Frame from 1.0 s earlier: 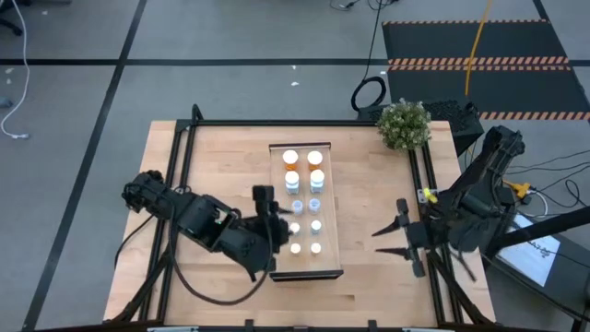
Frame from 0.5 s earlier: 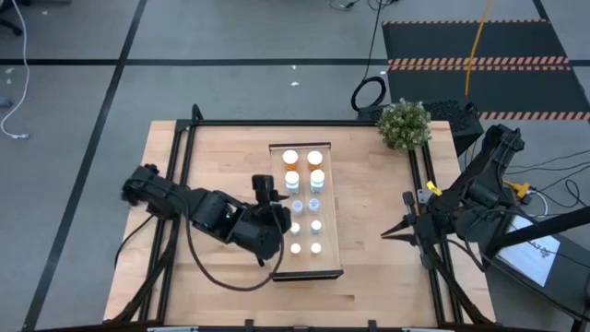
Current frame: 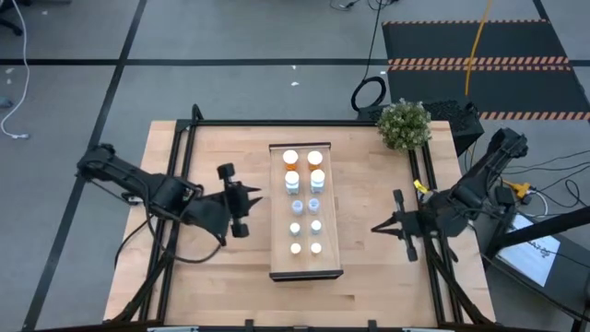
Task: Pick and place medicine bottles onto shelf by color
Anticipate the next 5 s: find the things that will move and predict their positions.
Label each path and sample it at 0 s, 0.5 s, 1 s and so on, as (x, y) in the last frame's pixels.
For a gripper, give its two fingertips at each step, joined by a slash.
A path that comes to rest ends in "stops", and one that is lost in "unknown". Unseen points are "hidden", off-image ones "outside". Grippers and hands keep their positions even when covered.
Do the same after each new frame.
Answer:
robot's left gripper: (262, 189)/(264, 196) (253, 187)/(255, 194) (244, 177)/(246, 182) (245, 179)/(247, 185) (244, 189)/(245, 194) (242, 194)/(242, 194) (241, 196)/(241, 197) (241, 196)/(241, 197) (241, 201)/(241, 201) (240, 199)/(240, 199) (235, 197)/(235, 197)
robot's right gripper: (372, 230)/(372, 230) (362, 224)/(362, 224) (362, 219)/(362, 219) (362, 217)/(362, 217) (363, 219)/(363, 219) (366, 216)/(366, 216) (371, 213)/(371, 213) stops

